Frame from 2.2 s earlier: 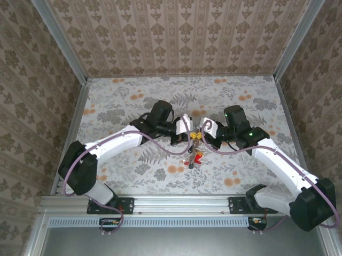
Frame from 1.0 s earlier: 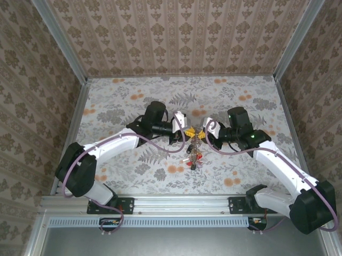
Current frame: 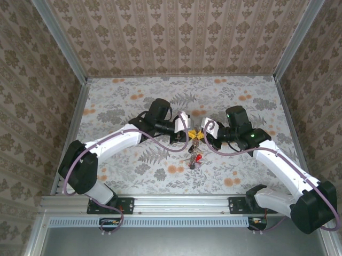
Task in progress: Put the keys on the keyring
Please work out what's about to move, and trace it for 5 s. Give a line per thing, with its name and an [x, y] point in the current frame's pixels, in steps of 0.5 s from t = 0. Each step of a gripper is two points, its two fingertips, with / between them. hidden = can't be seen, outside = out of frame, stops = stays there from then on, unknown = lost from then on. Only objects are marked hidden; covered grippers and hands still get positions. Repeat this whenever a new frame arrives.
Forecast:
robot's right gripper: [197, 137]/[198, 136] [198, 136]/[199, 134] [199, 137]/[200, 135] [200, 135]/[202, 131] [197, 135]/[198, 131] [197, 135]/[198, 132] [198, 135]/[198, 134] [198, 136]/[198, 135] [197, 135]/[198, 132] [196, 133]/[196, 132] [198, 136]/[198, 135]

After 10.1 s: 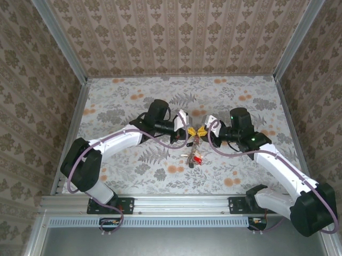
metal ring disc with tagged keys: [195, 146] [195, 146] [195, 146] [196, 146] [196, 146] [194, 143] [193, 142] [189, 144] [183, 145] [181, 153] [183, 153]
robot's left gripper: [195, 134]/[195, 134] [195, 132]/[195, 132] [195, 130]/[195, 133] [196, 132]/[196, 135] [196, 135]/[196, 135] [195, 131]/[195, 131] [194, 130]/[194, 130] [190, 131]/[190, 131] [172, 124]/[172, 124] [185, 139]/[185, 139] [197, 139]/[197, 140]
robot's right gripper: [198, 133]/[198, 131] [197, 131]/[197, 129] [198, 133]/[198, 133] [198, 135]/[198, 134] [198, 134]/[198, 134] [197, 132]/[198, 130] [200, 129]/[201, 127] [206, 127]/[208, 124] [206, 129]/[209, 125] [207, 131]/[210, 128] [217, 131]/[222, 128]

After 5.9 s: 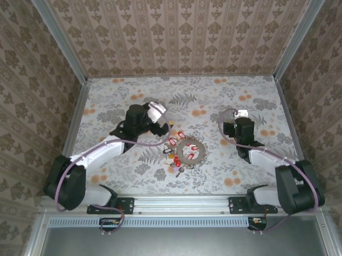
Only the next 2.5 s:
robot's left gripper: [157, 108]/[171, 121] [110, 113]/[130, 117] [109, 120]/[128, 123] [107, 122]/[125, 124] [105, 120]/[123, 121] [104, 120]/[123, 121]

